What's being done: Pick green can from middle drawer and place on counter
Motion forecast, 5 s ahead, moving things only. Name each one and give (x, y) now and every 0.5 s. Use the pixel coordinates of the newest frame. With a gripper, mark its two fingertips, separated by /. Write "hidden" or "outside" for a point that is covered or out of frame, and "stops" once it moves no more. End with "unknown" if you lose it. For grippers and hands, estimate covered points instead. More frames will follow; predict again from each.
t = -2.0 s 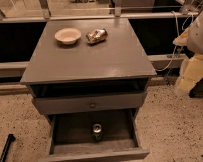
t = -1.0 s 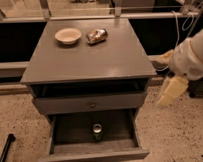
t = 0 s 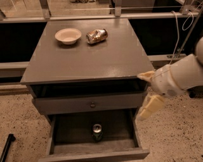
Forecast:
robot gripper: (138, 76)/(139, 119) (123, 78)/(119, 118) (117, 87)/(112, 126) (116, 99)/(111, 138) (115, 110)/(111, 151) (114, 118)/(109, 159) (113, 118)/(108, 159) (107, 118)/(102, 154) (102, 116)/(98, 149) (103, 115)/(96, 146) (103, 115)/(95, 144)

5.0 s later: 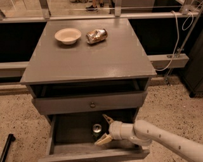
green can: (97, 133) (97, 132) (96, 132) (98, 129) (105, 125) (116, 112) (125, 100) (110, 86) (95, 66) (100, 54) (114, 52)
robot gripper: (103, 115)/(95, 144) (98, 119)/(92, 139) (95, 122)/(91, 134) (95, 119)/(93, 133) (100, 115)/(100, 134) (110, 101)/(111, 121) (119, 89)/(120, 109) (104, 73)/(106, 92) (88, 52)/(89, 69) (97, 37)/(92, 53) (113, 36)/(105, 48)

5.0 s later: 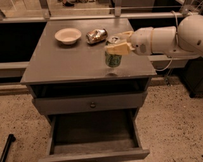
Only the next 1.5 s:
robot gripper: (113, 36)/(105, 48) (115, 38)/(107, 49) (114, 40)/(106, 50) (119, 38)/(105, 56)

